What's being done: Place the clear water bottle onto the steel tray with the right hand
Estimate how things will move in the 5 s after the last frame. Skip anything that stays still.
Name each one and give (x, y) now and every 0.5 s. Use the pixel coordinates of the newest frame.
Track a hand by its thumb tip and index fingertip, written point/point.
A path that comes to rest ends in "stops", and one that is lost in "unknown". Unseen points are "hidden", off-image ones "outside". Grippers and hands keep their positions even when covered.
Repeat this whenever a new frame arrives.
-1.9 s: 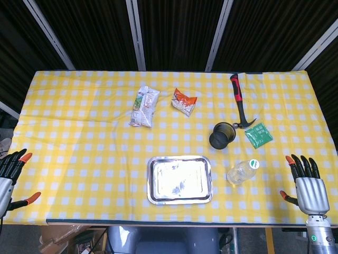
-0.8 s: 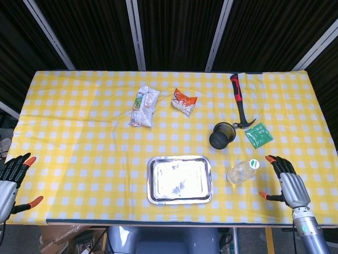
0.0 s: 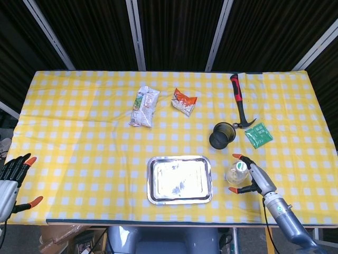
clear water bottle: (237, 173) (234, 172) (227, 172) (205, 175) (203, 171) (214, 160) (204, 176) (211, 169) (215, 166) (205, 174) (179, 184)
right hand: (229, 188)/(232, 155) (220, 178)/(226, 168) (213, 177)/(216, 167) (192, 181)/(195, 170) (189, 177)/(192, 166) (198, 167)/(201, 156) (191, 178)/(194, 170) (196, 173)/(200, 163) (200, 170)/(203, 161) (190, 178)/(193, 169) (164, 190)/(166, 180)

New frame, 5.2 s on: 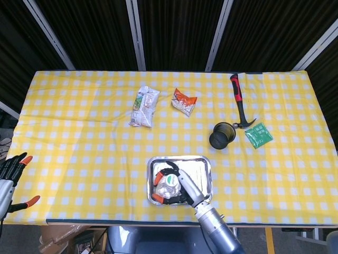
clear water bottle: (168, 187) (194, 177) (225, 174) (194, 181) (178, 181) (218, 169) (215, 172) (185, 175) (182, 173) (188, 173) (189, 177)
left hand: (40, 196)/(32, 156) (39, 196)/(31, 156) (42, 197)/(36, 157) (42, 196)/(36, 157) (41, 196)/(33, 156) (43, 197)/(37, 157) (44, 197)/(39, 157) stops
right hand: (152, 195)/(155, 185) (181, 180)/(184, 172) (211, 176)/(214, 168) (181, 185)/(183, 177) (163, 185)/(165, 177) (204, 171)/(207, 164) (202, 176)/(204, 168) (172, 179)/(174, 171) (170, 176)/(172, 168) (176, 174)/(179, 167) (178, 183)/(179, 163)

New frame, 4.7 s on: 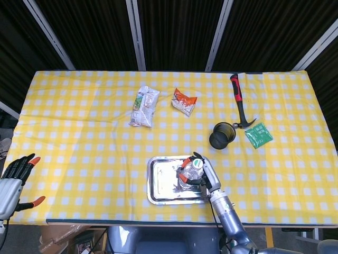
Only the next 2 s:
right hand: (179, 174)/(182, 167) (177, 188)/(177, 160) (191, 188)/(195, 151) (258, 209)/(255, 170) (278, 194)/(279, 158)

